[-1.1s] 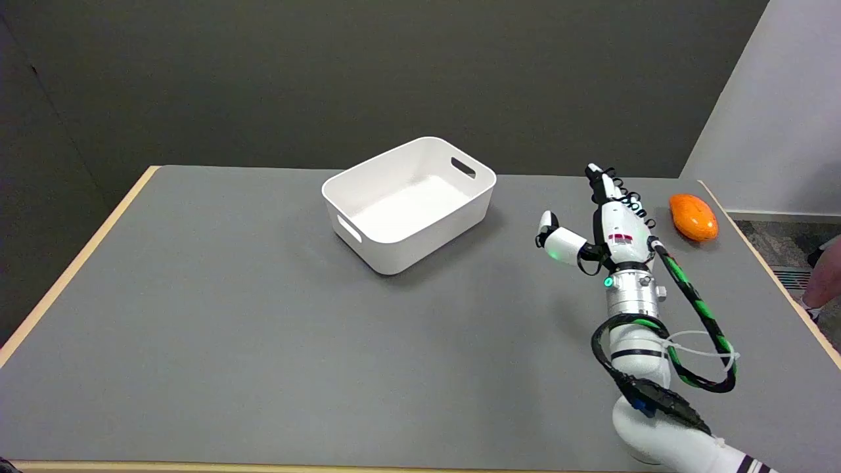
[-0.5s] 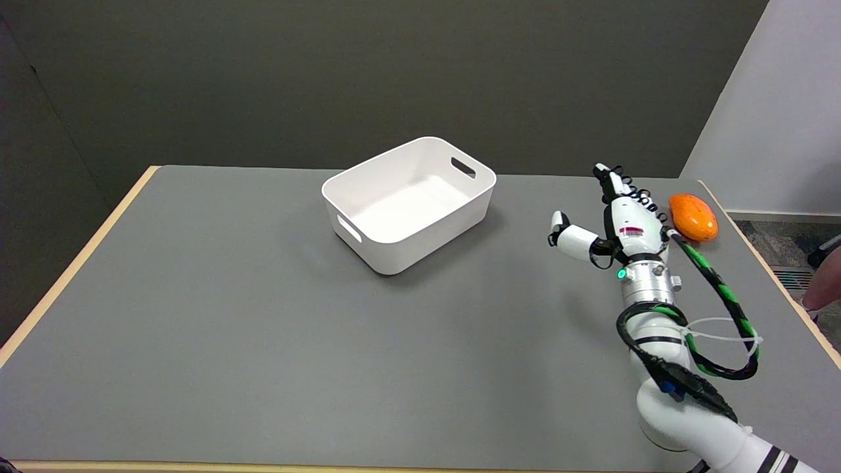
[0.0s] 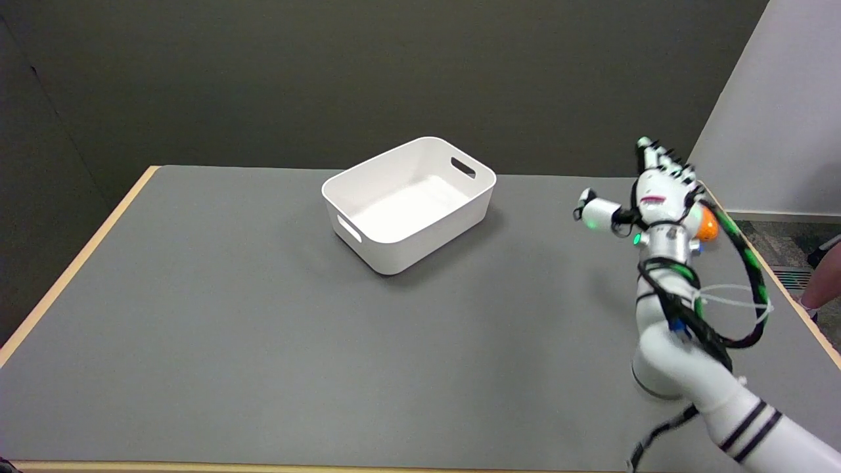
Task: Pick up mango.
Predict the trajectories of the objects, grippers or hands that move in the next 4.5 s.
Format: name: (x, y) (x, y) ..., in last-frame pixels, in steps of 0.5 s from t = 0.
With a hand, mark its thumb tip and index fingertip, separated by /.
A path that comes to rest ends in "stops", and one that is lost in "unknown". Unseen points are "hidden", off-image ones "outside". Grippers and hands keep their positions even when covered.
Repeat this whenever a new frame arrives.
orange mango: (694, 217) hidden (694, 217) (694, 217) (694, 217) hidden hidden (670, 218) (650, 205) (622, 173)
white five-fingered robot hand: (587, 192)/(643, 141) (642, 175)/(714, 126) (670, 181)/(746, 151) (657, 179)/(724, 162) (650, 185)/(711, 173) (651, 199)/(702, 186) (648, 208)/(688, 193) (641, 213)/(672, 196) (624, 201)/(656, 181) (594, 165)/(633, 146)

